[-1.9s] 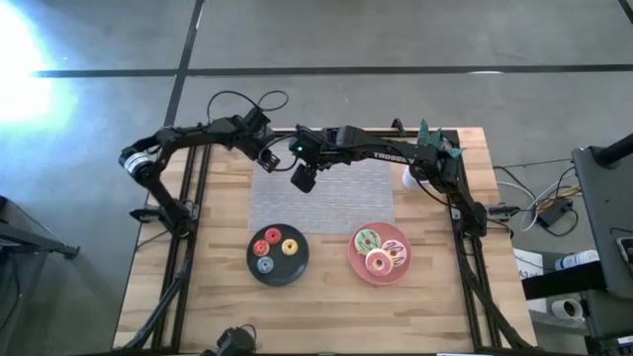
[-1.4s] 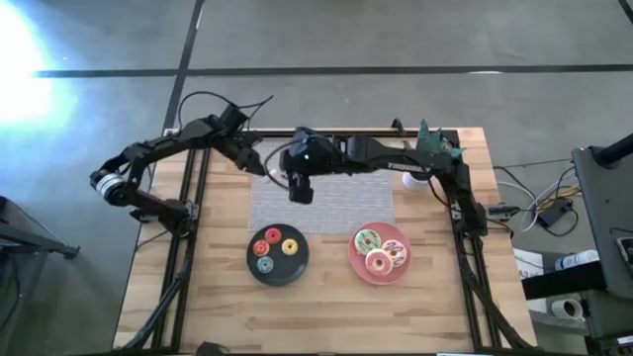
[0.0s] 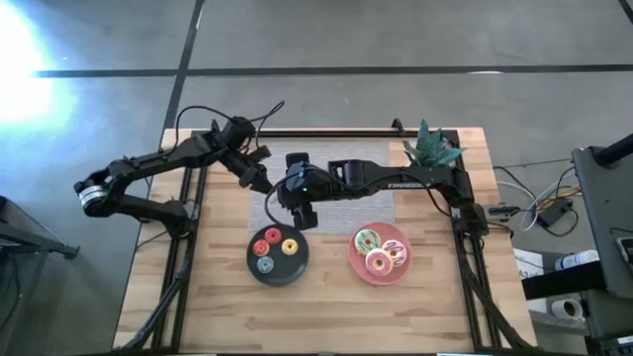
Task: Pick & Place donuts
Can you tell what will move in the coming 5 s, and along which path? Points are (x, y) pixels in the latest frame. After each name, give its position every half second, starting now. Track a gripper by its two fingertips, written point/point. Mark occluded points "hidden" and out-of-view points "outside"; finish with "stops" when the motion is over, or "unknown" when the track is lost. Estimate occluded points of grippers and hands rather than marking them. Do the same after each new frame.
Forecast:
robot's left gripper: (276, 193)/(276, 193) (281, 191)/(281, 191) (282, 190)/(282, 190) (284, 184)/(285, 186) (263, 192)/(265, 196) (246, 195)/(248, 199) stops
robot's right gripper: (282, 201)/(280, 185) (283, 202)/(281, 187) (282, 199)/(282, 189) (290, 198)/(290, 198) (291, 226)/(291, 226) (286, 261)/(286, 261) (284, 258)/(284, 258) (285, 264)/(286, 264) (286, 266)/(291, 263) (289, 255)/(294, 250) (291, 246)/(296, 239)

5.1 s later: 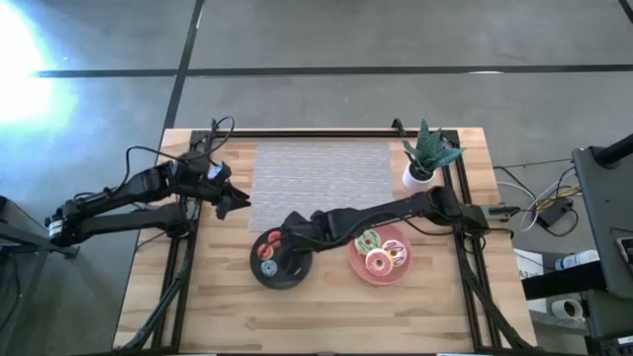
robot's left gripper: (247, 196)/(249, 201) (248, 203)/(250, 208) (249, 208)/(249, 213) (245, 209)/(244, 214) (244, 210)/(243, 215) (246, 207)/(246, 211) (250, 190)/(248, 197) (254, 195)/(250, 203) (255, 203)/(251, 209) (250, 211)/(244, 217) (236, 229)/(229, 239)
robot's right gripper: (289, 246)/(294, 240) (286, 254)/(293, 248) (261, 250)/(265, 244) (280, 222)/(284, 217) (349, 203)/(352, 202) (373, 212)/(371, 207) (397, 217)/(394, 211) (399, 222)/(397, 216) stops

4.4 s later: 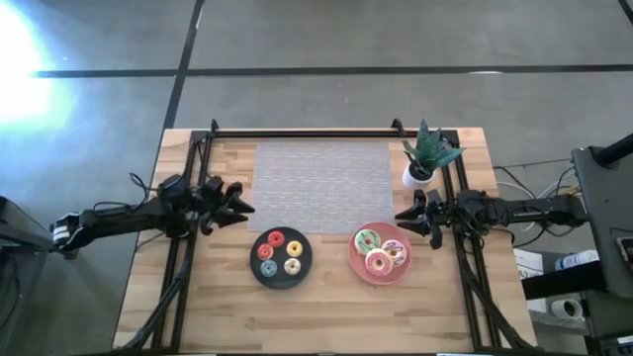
robot's left gripper: (253, 208)/(248, 214) (233, 228)/(226, 237) (247, 224)/(243, 234) stops

